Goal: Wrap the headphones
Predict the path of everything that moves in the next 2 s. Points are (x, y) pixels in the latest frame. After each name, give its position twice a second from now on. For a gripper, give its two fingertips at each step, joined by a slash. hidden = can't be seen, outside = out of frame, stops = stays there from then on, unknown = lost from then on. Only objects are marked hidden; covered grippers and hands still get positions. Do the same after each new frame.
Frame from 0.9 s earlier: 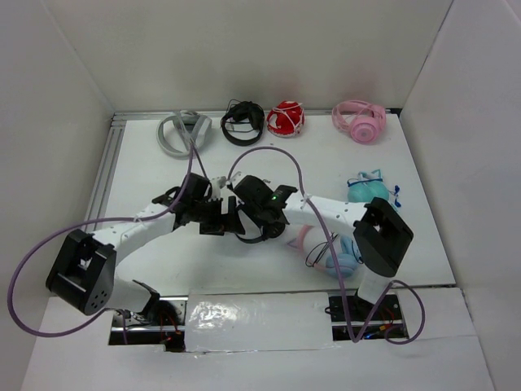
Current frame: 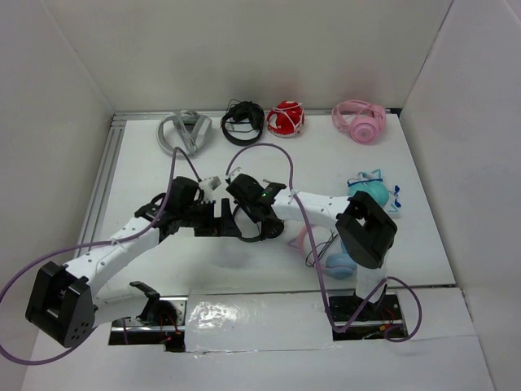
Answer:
robot's left gripper: (221, 234)/(241, 234) (218, 236)/(238, 236) (217, 238)/(238, 237) (217, 237)/(237, 236) (208, 223)/(229, 222)
robot's right gripper: (256, 214)/(262, 210) (259, 206)/(267, 200) (259, 196)/(268, 191) (257, 183)/(283, 174) (317, 170)/(344, 180)

